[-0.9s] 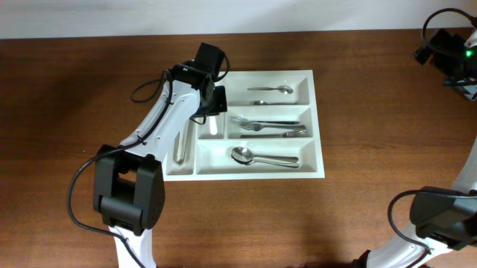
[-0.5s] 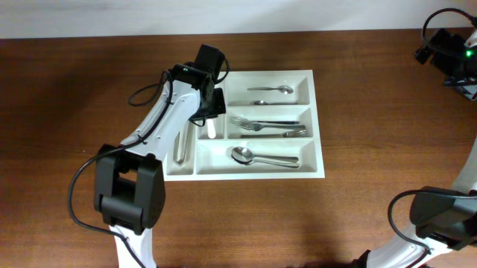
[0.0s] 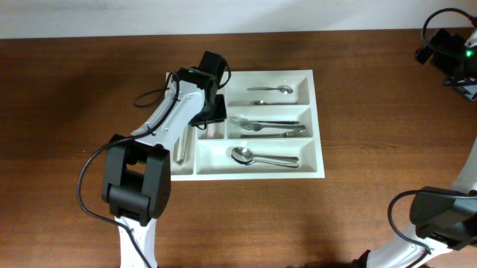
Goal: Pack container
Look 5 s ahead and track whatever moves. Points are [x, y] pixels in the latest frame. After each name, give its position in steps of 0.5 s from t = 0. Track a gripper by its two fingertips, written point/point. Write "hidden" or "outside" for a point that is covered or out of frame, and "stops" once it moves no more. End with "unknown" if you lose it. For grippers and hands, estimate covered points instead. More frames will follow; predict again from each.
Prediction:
robot's left gripper: [204, 121]/[216, 119] [184, 87]/[214, 85] [60, 87]/[105, 74] [7, 112]/[45, 86] stops
robot's right gripper: [415, 53]/[447, 78] [415, 53]/[447, 78] [415, 53]/[447, 78] [415, 53]/[447, 78] [414, 53]/[446, 77] [345, 48]/[387, 58] [383, 8]/[435, 18] [362, 115]/[408, 120] [345, 162]/[384, 166] [340, 168]/[376, 172] [341, 167]/[377, 171]

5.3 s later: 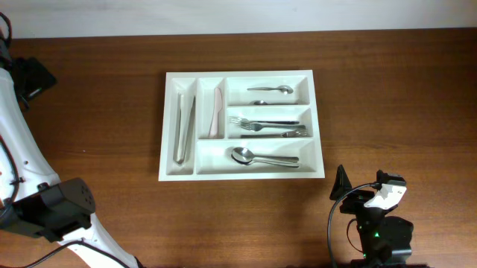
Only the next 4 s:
robot's left gripper: [5, 114]/[43, 87] [5, 114]/[43, 87] [6, 55]/[45, 24] [73, 139]/[109, 117] [86, 176]/[121, 156] [96, 181]/[131, 165] [101, 179]/[139, 166] [103, 177]/[143, 167] [103, 177]/[143, 167]

